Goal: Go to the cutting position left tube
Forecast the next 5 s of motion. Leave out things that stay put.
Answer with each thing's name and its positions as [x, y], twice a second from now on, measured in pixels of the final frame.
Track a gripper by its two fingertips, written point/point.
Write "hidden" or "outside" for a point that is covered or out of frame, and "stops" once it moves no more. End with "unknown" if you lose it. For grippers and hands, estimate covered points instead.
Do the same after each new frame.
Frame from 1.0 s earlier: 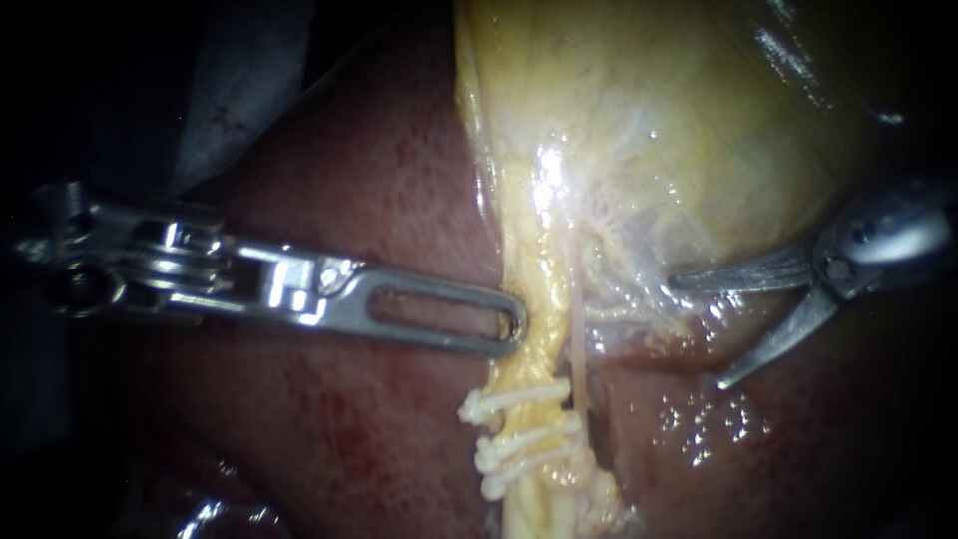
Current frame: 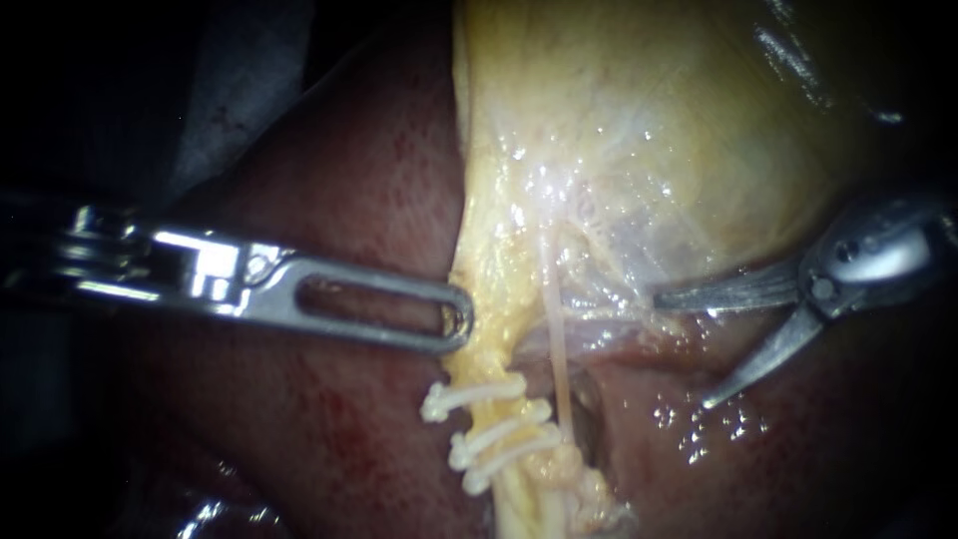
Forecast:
left gripper: [473, 317]/[464, 319] [464, 307]/[452, 309] [458, 309]/[447, 311] [457, 312]/[447, 313] [461, 315]/[451, 315] [465, 318]/[455, 318] [469, 319]/[458, 319] [471, 319]/[461, 320] stops
right gripper: [654, 302]/[705, 404] [620, 300]/[654, 403] [562, 336]/[590, 432] [531, 354]/[549, 448] [519, 361]/[524, 455] [506, 367]/[499, 463] [498, 374]/[483, 464] [492, 381]/[473, 461] [486, 388]/[463, 459] stops

